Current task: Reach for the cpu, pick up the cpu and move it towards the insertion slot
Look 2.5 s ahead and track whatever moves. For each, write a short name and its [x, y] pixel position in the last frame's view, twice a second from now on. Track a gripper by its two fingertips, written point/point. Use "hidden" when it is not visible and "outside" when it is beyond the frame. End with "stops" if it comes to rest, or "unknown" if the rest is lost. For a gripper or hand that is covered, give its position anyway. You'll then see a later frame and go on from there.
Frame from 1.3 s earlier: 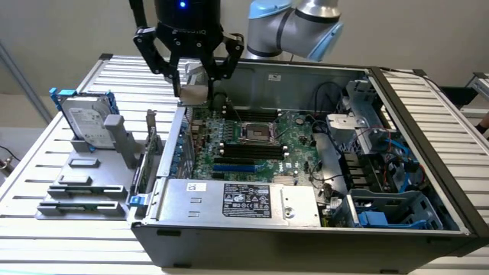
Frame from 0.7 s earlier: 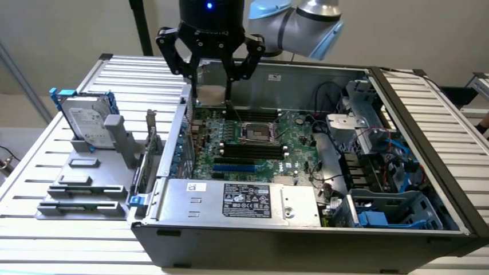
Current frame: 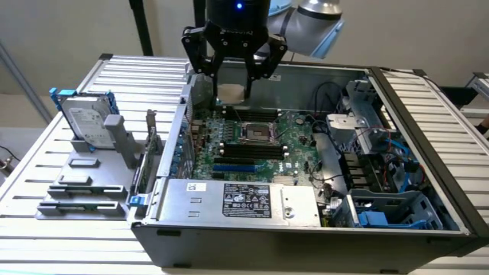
silver CPU chip: [231, 94] [239, 90] [248, 86] [254, 82] [260, 79] [264, 79]
gripper: [249, 98]/[222, 96] [256, 94]/[231, 92] [263, 90]/[238, 88] [270, 86]/[245, 84] [274, 83]/[250, 81] [276, 81]/[254, 80]

